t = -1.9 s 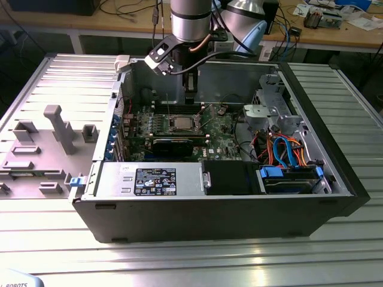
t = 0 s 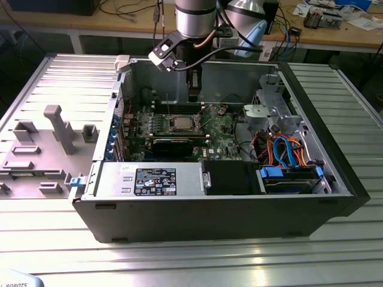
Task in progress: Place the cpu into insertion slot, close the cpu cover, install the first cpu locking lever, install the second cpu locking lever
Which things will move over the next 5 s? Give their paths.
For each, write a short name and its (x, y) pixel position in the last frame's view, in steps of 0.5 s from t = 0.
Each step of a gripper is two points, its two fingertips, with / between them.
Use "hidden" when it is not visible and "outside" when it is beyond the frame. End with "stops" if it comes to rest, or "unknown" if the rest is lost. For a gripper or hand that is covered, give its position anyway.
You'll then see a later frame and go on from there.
gripper: (194, 101)/(194, 101) (194, 101)/(194, 101) (194, 101)/(194, 101) (194, 101)/(194, 101) (196, 101)/(196, 101) (196, 101)/(196, 101) (197, 101)/(197, 101) (197, 101)/(197, 101) (201, 103)/(201, 103) stops

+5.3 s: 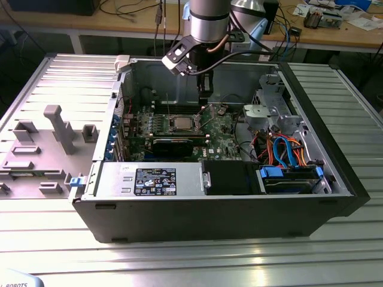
gripper: (203, 103)/(203, 103) (203, 103)/(203, 103) (203, 103)/(203, 103) (204, 103)/(204, 103) (205, 103)/(205, 103) (206, 103)/(206, 103) (207, 103)/(206, 103) (207, 103)/(207, 103) (207, 103)/(207, 103) (209, 103)/(209, 103) (212, 103)/(212, 103)

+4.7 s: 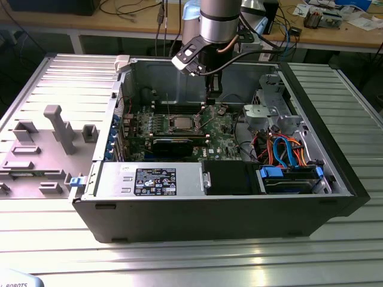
gripper: (210, 103)/(210, 103) (212, 103)/(212, 103) (214, 103)/(214, 103) (214, 103)/(214, 103) (214, 103)/(214, 103) (215, 104)/(215, 104) (216, 104)/(216, 104) (219, 105)/(218, 105) (221, 106)/(221, 106) (223, 106)/(223, 106) (223, 107)/(223, 107)

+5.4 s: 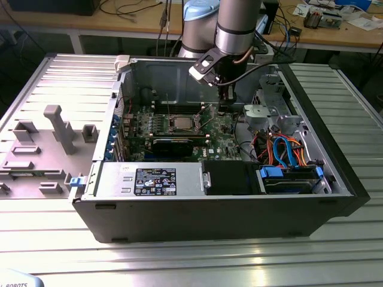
gripper: (222, 110)/(222, 110) (220, 110)/(220, 110) (220, 110)/(220, 110) (219, 110)/(219, 110) (218, 110)/(218, 110) (218, 110)/(218, 110) (217, 110)/(217, 110) stops

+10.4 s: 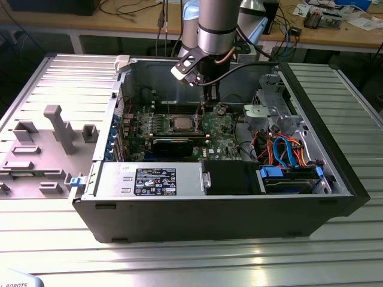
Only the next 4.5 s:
metal CPU socket cover: (199, 114) (199, 114) (198, 114) (198, 114) (197, 114) (191, 117) (184, 122) stops

